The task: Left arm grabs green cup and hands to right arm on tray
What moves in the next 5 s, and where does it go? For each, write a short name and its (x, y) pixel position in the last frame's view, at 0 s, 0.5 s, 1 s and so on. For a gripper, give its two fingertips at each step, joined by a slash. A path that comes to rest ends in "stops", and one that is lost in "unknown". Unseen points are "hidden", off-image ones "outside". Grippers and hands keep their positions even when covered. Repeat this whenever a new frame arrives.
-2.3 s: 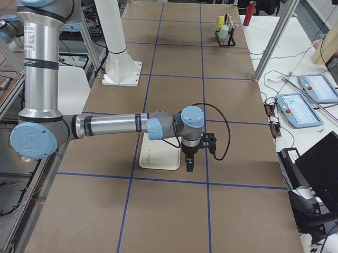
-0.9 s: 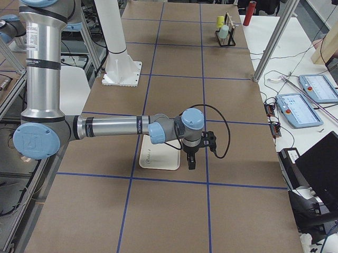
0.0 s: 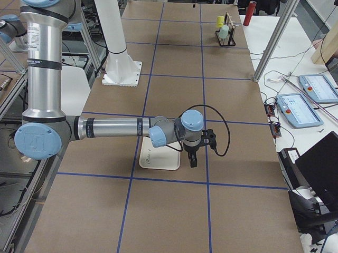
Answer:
pale green cup: (223, 32) (223, 32) (223, 32) (223, 32) (223, 32) (223, 32) (223, 32) (222, 29) (219, 22) (216, 18) (213, 19)
robot's left gripper: (194, 5)/(194, 9) (206, 14)/(206, 18) (217, 22)/(217, 28) (221, 25)/(221, 31) (221, 26)/(222, 33) (223, 27)/(224, 34) (223, 27)/(224, 34) (224, 26)/(224, 31) (222, 15)/(221, 21) (216, 12)/(216, 17) (209, 15)/(210, 17)
robot's right gripper: (189, 148)/(192, 165) (188, 147)/(192, 163) (189, 146)/(193, 161) (189, 147)/(193, 162) (188, 147)/(192, 163) (188, 147)/(192, 163) (188, 147)/(191, 163) (188, 148)/(191, 163) (188, 147)/(192, 162) (195, 137)/(199, 151) (201, 120)/(205, 134)

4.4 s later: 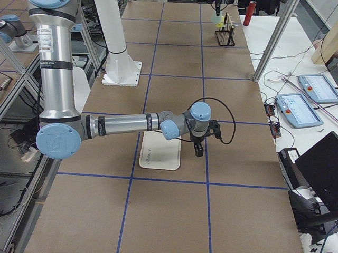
pale green cup: (217, 17) (214, 18) (211, 19) (207, 20) (201, 22) (193, 23) (186, 25) (184, 26) (182, 28) (180, 29) (179, 30)
robot's left gripper: (217, 11)/(217, 17) (210, 15)/(211, 17) (208, 17)/(210, 16) (207, 20)/(210, 16) (202, 21)/(206, 16) (189, 27)/(195, 20) (185, 27)/(191, 20) (183, 29)/(189, 21) (181, 31)/(187, 23) (178, 33)/(185, 26) (177, 34)/(185, 25)
robot's right gripper: (193, 140)/(197, 154) (200, 124)/(205, 137) (203, 102)/(205, 115) (200, 77)/(199, 91) (194, 59)/(193, 72) (189, 44)/(188, 58) (185, 36)/(184, 48) (183, 33)/(182, 44) (182, 32)/(182, 43) (180, 32)/(180, 39) (180, 35)/(180, 36)

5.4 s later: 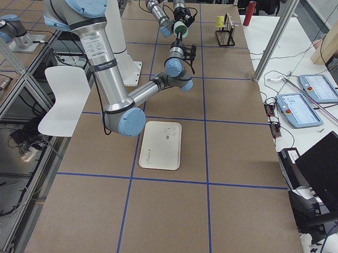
pale green cup: (181, 30) (184, 48) (187, 67) (190, 84) (189, 101) (178, 117) (168, 133) (165, 137) (161, 140) stops
robot's left gripper: (177, 33)/(186, 22) (186, 29)/(195, 17) (197, 26)/(203, 18) (205, 22)/(209, 18) (208, 18)/(212, 15) (210, 14)/(213, 13) (211, 13)/(214, 13) (212, 12)/(213, 12) (210, 10)/(212, 11) (207, 9)/(208, 11) (200, 6)/(199, 10)
robot's right gripper: (180, 36)/(180, 36) (183, 45)/(183, 45) (187, 71)/(187, 71) (191, 93)/(191, 94) (188, 106)/(189, 107) (171, 129)/(171, 129) (168, 142)/(168, 142) (165, 145)/(165, 146) (163, 143)/(163, 146) (171, 130)/(171, 144) (182, 127)/(182, 143)

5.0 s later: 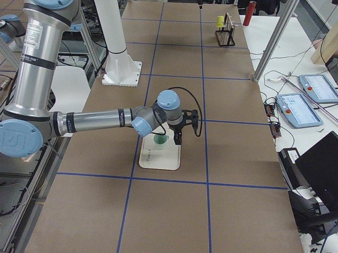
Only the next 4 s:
robot's left gripper: (201, 6)/(200, 10) (189, 3)/(187, 8) (184, 1)/(183, 4) outside/(185, 3) outside/(185, 3) outside/(187, 2) stops
robot's right gripper: (181, 127)/(181, 143) (189, 133)/(191, 148) (187, 143)/(189, 158) (186, 146)/(187, 162) (185, 146)/(186, 163) (185, 147)/(186, 163) (187, 147)/(187, 163) (187, 145)/(188, 161) (184, 151)/(186, 167)

